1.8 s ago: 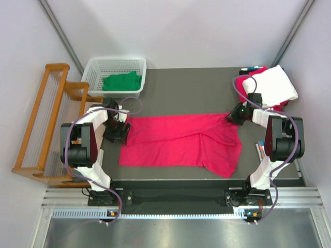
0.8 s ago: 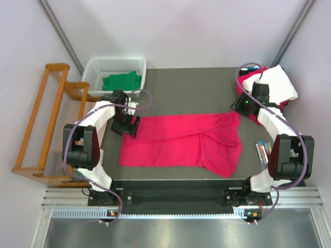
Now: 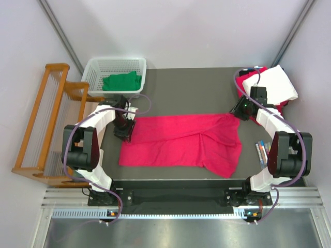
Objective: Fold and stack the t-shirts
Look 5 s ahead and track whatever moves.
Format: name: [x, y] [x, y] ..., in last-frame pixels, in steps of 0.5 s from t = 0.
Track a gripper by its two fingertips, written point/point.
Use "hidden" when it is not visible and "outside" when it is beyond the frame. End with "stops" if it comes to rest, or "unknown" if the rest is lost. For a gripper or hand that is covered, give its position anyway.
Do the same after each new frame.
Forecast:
robot's left gripper: [126, 141]/[130, 142] [127, 144]/[129, 144] [127, 144]/[127, 144] [126, 144]/[126, 144] [123, 143]/[123, 143] [118, 141]/[118, 141] [119, 144]/[119, 144] stops
robot's right gripper: [230, 113]/[234, 115] [230, 113]/[234, 116] [231, 114]/[234, 116] [231, 115]/[234, 117] [231, 115]/[234, 117] [231, 115]/[234, 117] [220, 138]/[223, 139] [229, 144]/[232, 145] [237, 146]/[240, 148] [235, 147]/[240, 151] [234, 149]/[234, 149]

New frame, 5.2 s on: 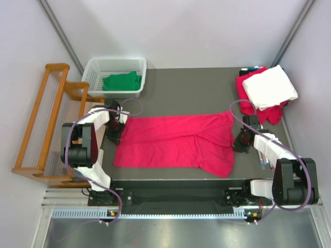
robot's left gripper: [119, 144]/[119, 144] [119, 144]/[119, 144] [119, 144]/[119, 144] [117, 144]/[117, 144] [113, 144]/[121, 145] [111, 137]/[121, 140] [111, 155]/[119, 159] [113, 156]/[121, 160] [112, 157]/[120, 162] [115, 163]/[122, 168] [118, 163]/[118, 163]
robot's right gripper: [235, 149]/[235, 149] [238, 151]/[238, 151] [240, 149]/[240, 149] [241, 150]/[241, 150] [239, 149]/[242, 151] [237, 136]/[248, 145] [223, 166]/[234, 173] [225, 162]/[236, 168] [224, 165]/[234, 170] [226, 165]/[234, 169] [230, 165]/[230, 165]

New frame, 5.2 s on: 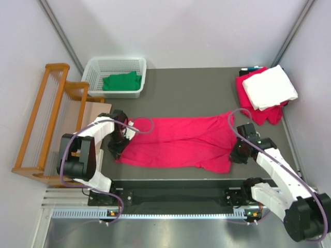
pink-red t-shirt: [180, 143] [180, 140] [179, 136] [182, 140] [183, 142] [182, 142] [182, 142] [182, 141] [183, 141] [181, 138] [180, 134]
robot's left gripper: [118, 159]/[118, 159] [115, 150]/[115, 150] [111, 143]/[111, 143] [110, 141]/[110, 141] [112, 139]/[112, 139] [113, 140]/[113, 140] [113, 142]/[113, 142] [112, 143]/[112, 143] [114, 144]/[114, 144] [117, 135]/[117, 135] [118, 128]/[118, 128]
robot's right gripper: [230, 159]/[230, 160] [233, 155]/[234, 155] [235, 148]/[236, 148] [235, 146]/[235, 146] [226, 160]/[234, 164] [222, 167]/[229, 171] [222, 166]/[226, 168] [227, 162]/[227, 162] [233, 163]/[233, 163] [233, 145]/[233, 145] [237, 136]/[237, 136]

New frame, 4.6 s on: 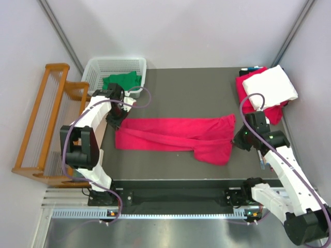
pink-red t-shirt: [180, 136] [181, 134] [182, 132] [182, 129] [180, 129] [179, 128] [179, 128] [179, 127] [178, 125] stops
robot's left gripper: [118, 130]/[118, 130] [119, 128]/[119, 128] [123, 126]/[123, 126] [125, 120]/[125, 121] [119, 123]/[119, 123] [112, 105]/[126, 112] [135, 115]/[148, 125] [129, 120]/[142, 127] [127, 122]/[140, 130] [125, 120]/[138, 127] [122, 118]/[135, 126]
robot's right gripper: [233, 142]/[233, 142] [240, 133]/[240, 133] [232, 132]/[232, 132] [228, 122]/[229, 123] [241, 111]/[250, 118] [227, 110]/[237, 116] [213, 117]/[222, 122] [207, 124]/[213, 127] [210, 111]/[215, 114] [210, 121]/[217, 124] [213, 130]/[219, 133]

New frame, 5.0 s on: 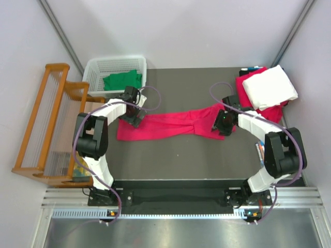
pink-red t-shirt: [178, 124] [179, 122] [182, 119] stops
robot's left gripper: [122, 119]/[135, 127] [121, 119]/[134, 128] [119, 117]/[131, 127] [124, 122]/[136, 130] [128, 122]/[140, 130] [129, 122]/[140, 131] [128, 123]/[140, 132] stops
robot's right gripper: [213, 131]/[219, 134] [217, 125]/[222, 128] [223, 117]/[227, 119] [215, 101]/[221, 103] [204, 110]/[210, 111] [205, 129]/[211, 130] [205, 128]/[210, 129] [207, 125]/[207, 125] [208, 123]/[208, 123] [206, 123]/[210, 124] [202, 121]/[207, 122]

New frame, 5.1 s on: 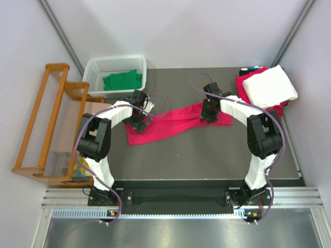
robot's left gripper: [127, 124]/[138, 133] [127, 124]/[138, 133] [127, 124]/[138, 133] [127, 124]/[138, 133] [126, 124]/[138, 133] [126, 124]/[138, 133] [125, 124]/[136, 133] [123, 125]/[134, 134] [116, 121]/[129, 129] [99, 103]/[115, 102] [101, 102]/[116, 100]
robot's right gripper: [202, 121]/[207, 122] [203, 116]/[203, 116] [204, 106]/[204, 106] [202, 104]/[202, 104] [201, 113]/[213, 115] [208, 106]/[222, 112] [212, 112]/[225, 118] [226, 111]/[239, 119] [199, 109]/[214, 112] [147, 128]/[161, 121] [147, 135]/[161, 128]

